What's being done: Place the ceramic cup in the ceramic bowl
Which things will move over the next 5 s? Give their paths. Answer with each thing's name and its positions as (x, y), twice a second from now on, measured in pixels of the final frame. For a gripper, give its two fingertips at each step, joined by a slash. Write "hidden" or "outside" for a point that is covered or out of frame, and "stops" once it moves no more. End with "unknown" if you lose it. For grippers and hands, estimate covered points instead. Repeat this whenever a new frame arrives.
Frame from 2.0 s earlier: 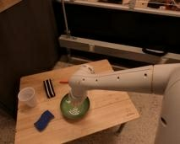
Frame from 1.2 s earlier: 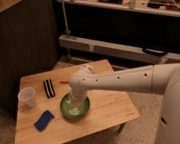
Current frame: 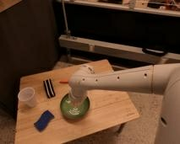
robot's right gripper: (73, 104)/(76, 103) (73, 100)/(75, 99) (63, 87)/(66, 86) (49, 83)/(50, 82) (44, 83)/(52, 80) (37, 81)/(54, 76) (33, 84)/(51, 79) (27, 88)/(46, 82) (25, 92)/(43, 85) (25, 94)/(43, 87) (25, 98)/(42, 88)

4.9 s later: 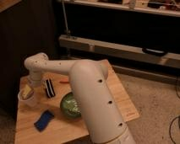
translucent white cup: (28, 97) (28, 97) (31, 96) (38, 94) (50, 92) (60, 91) (63, 93) (68, 96) (73, 97) (74, 99) (73, 100)
robot's right gripper: (25, 97)/(42, 88) (26, 98)/(42, 88) (32, 95)/(39, 91) (41, 92)/(42, 91) (55, 89)/(56, 89) (67, 88)/(68, 88) (70, 91)/(71, 91) (74, 94)/(75, 94) (79, 95)/(80, 94) (77, 97)/(85, 96) (72, 100)/(89, 96)

